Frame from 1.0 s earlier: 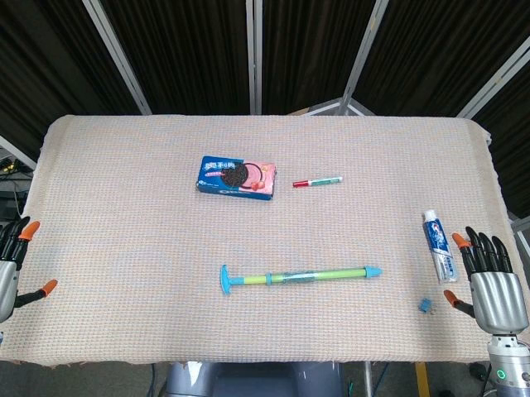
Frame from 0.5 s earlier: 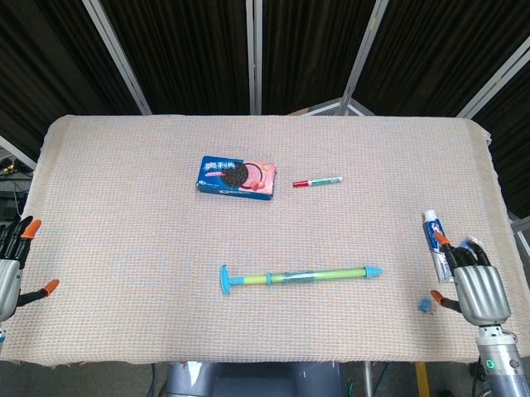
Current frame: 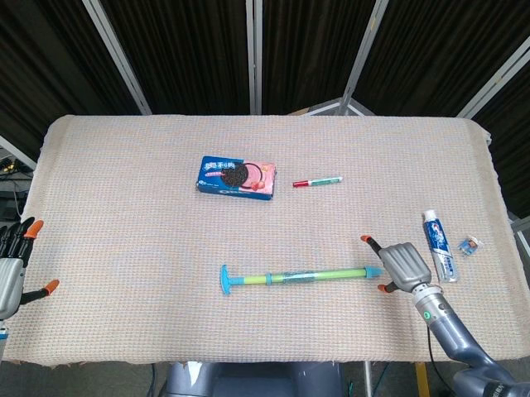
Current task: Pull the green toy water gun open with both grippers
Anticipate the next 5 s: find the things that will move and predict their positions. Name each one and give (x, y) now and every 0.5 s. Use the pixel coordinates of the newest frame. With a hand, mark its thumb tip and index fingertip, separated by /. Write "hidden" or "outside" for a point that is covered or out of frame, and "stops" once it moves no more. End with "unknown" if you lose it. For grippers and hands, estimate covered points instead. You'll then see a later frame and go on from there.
green and blue toy water gun: (300, 277) (300, 277) (299, 278) (296, 280) (292, 280) (286, 278) (284, 277) (284, 276) (285, 277) (285, 274) (280, 265)
left robot hand: (58, 281)/(42, 222) (60, 282)/(46, 222) (60, 282)/(47, 222) (75, 280)/(66, 221) (134, 279)/(138, 248) (189, 283)/(197, 261) (211, 283)/(219, 265) (219, 283)/(227, 268) (221, 282)/(226, 271) (218, 279)/(223, 268) (203, 267)/(206, 257)
right robot hand: (379, 287)/(362, 238) (366, 283)/(354, 254) (359, 282)/(351, 265) (355, 283)/(350, 270) (350, 285)/(346, 271) (344, 285)/(340, 271) (343, 283)/(339, 270) (343, 282)/(340, 269) (344, 283)/(340, 270) (344, 282)/(341, 268) (352, 274)/(350, 260)

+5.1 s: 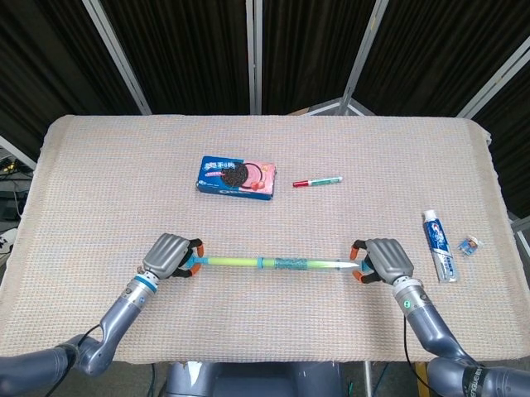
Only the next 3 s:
green and blue toy water gun: (278, 263) (274, 256) (271, 250) (270, 247) (267, 251) (262, 256) (262, 256)
left robot hand: (199, 265)/(201, 255) (177, 257)/(179, 247) (161, 251)/(161, 241) (150, 247)/(151, 239) (144, 248)/(143, 221) (115, 251)/(110, 195) (84, 256)/(73, 196)
right robot hand: (354, 272)/(352, 258) (364, 265)/(363, 251) (374, 260)/(373, 246) (384, 256)/(383, 243) (387, 260)/(386, 229) (408, 268)/(410, 210) (434, 274)/(439, 214)

